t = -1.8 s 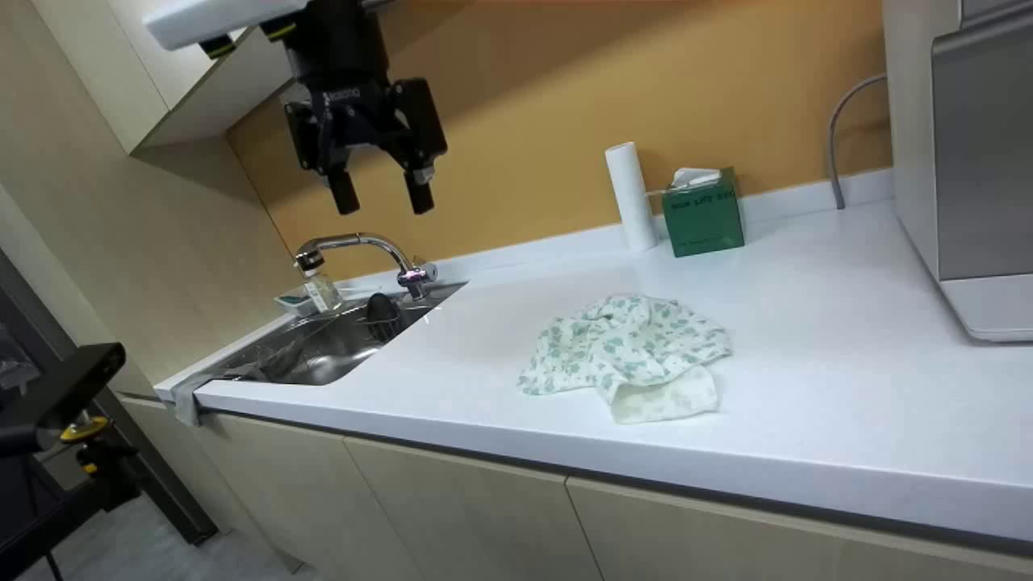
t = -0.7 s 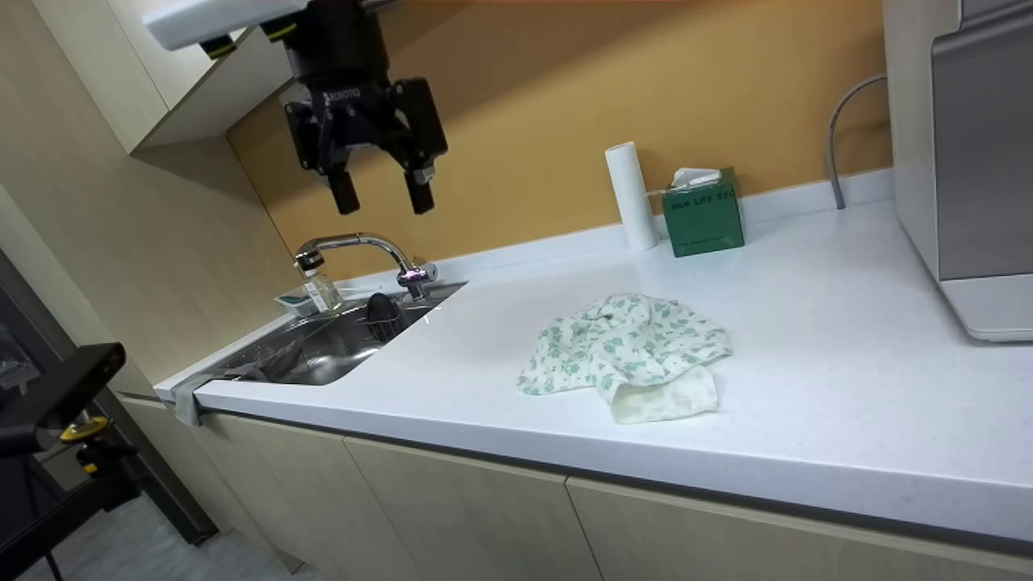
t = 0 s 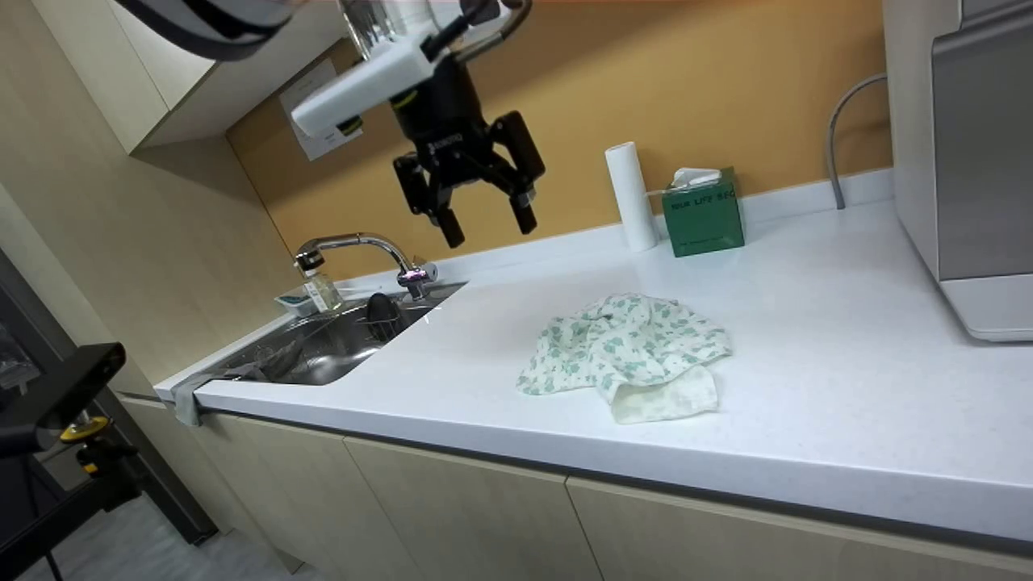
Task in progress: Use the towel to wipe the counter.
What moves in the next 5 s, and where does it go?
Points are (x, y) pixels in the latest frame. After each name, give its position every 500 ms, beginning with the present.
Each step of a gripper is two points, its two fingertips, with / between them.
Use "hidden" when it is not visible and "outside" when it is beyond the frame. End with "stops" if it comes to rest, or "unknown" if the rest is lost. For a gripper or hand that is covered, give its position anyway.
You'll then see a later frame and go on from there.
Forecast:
white towel with green pattern: (630, 355) (630, 355) (630, 355) (630, 355) (618, 355) (606, 355) (597, 355) (676, 359) (732, 363) (643, 359) (579, 367)
gripper: (527, 228)/(460, 242) (572, 276)/(507, 287) (581, 285)/(517, 294) (637, 319)/(573, 322) (649, 348)/(608, 346) (618, 351)/(610, 351) (601, 352)/(599, 352) (668, 353)/(666, 353) (748, 357)/(746, 357) (658, 354)/(656, 353) (571, 367)/(569, 366)

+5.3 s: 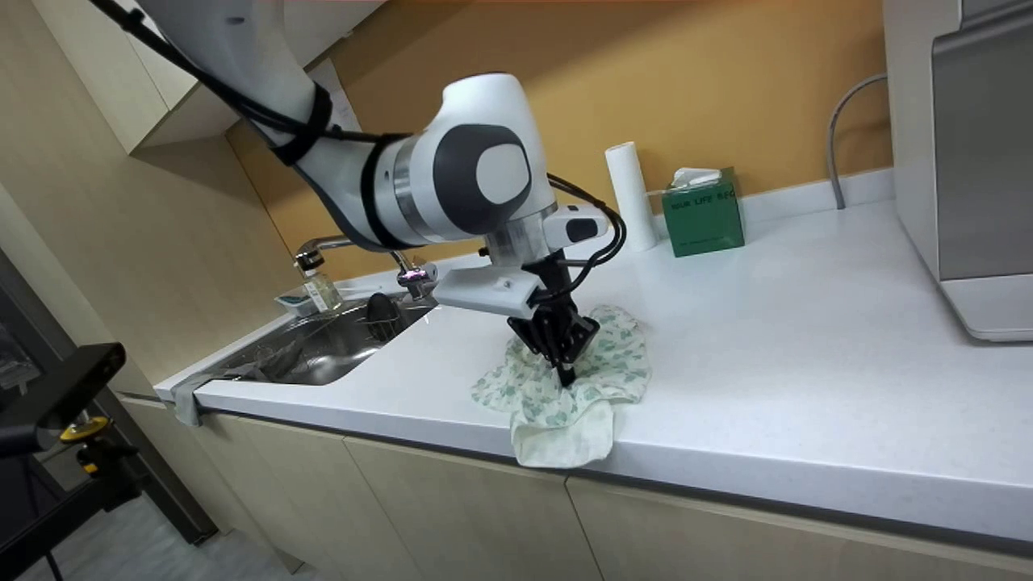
white towel with green pattern: (566, 381) (636, 413) (660, 385) (680, 354) (653, 326) (608, 310) (638, 303) (700, 297) (720, 320) (647, 380) (631, 375)
gripper: (569, 383)/(568, 382) (634, 406)/(633, 405) (705, 394)/(704, 393) (705, 352)/(704, 351) (654, 325)/(653, 325) (599, 314)/(598, 314) (626, 300)/(625, 300) (710, 287)/(709, 287) (722, 321)/(720, 320) (639, 381)/(637, 381) (629, 377)/(628, 377)

